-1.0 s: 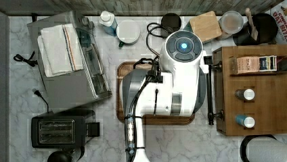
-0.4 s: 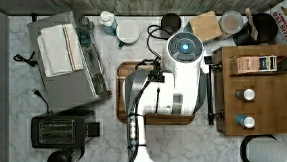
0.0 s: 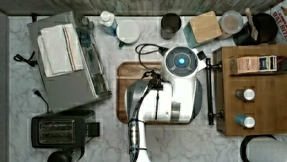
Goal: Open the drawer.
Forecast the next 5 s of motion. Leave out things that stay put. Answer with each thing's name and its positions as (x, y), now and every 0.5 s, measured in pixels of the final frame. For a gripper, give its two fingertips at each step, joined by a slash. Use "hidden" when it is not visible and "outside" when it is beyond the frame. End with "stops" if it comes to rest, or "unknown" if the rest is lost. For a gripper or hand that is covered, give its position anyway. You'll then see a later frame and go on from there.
wooden drawer with black handle: (250, 91) (250, 91) (250, 91) (250, 91) (250, 91) (250, 91) (250, 91) (250, 91) (250, 91) (246, 91) (242, 92)
gripper: (183, 82)/(162, 76) (193, 83)/(172, 84) (216, 88)/(194, 87) (227, 88)/(206, 87) (224, 87)/(204, 86) (224, 83)/(204, 82) (222, 82)/(202, 82) (217, 87)/(198, 86) (213, 87)/(194, 86) (209, 88)/(191, 89) (204, 89)/(186, 87)

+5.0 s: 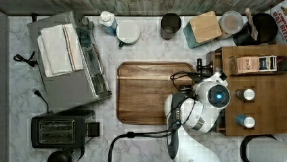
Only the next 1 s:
wooden drawer with black handle: (242, 92) (225, 92) (209, 93)
gripper: (204, 89)/(186, 87) (186, 90)/(168, 88) (170, 91)/(152, 91)

